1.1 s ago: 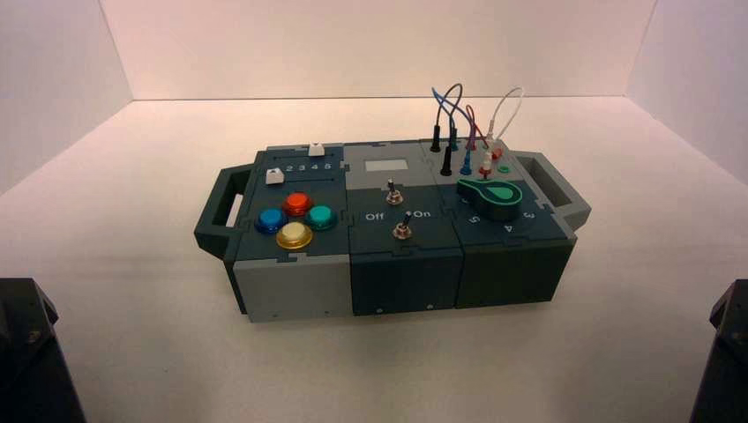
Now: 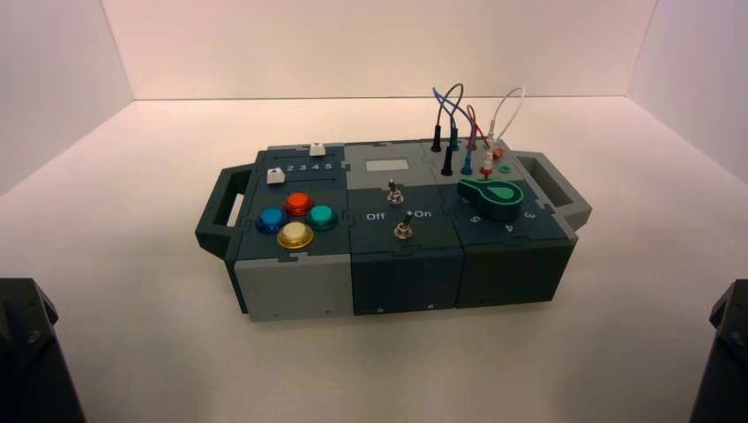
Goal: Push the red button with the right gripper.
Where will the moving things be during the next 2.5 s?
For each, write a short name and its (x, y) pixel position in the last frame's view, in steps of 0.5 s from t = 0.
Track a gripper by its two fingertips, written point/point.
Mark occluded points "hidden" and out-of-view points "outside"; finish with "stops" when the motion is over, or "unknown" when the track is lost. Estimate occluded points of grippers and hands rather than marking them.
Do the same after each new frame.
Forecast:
robot's left gripper: outside (183, 16)/(183, 16) (184, 50)/(185, 50) (162, 65)/(162, 65) stops
robot's right gripper: outside outside (395, 88)/(395, 88) (318, 160)/(318, 159) (296, 187)/(296, 187) (294, 201)/(294, 201)

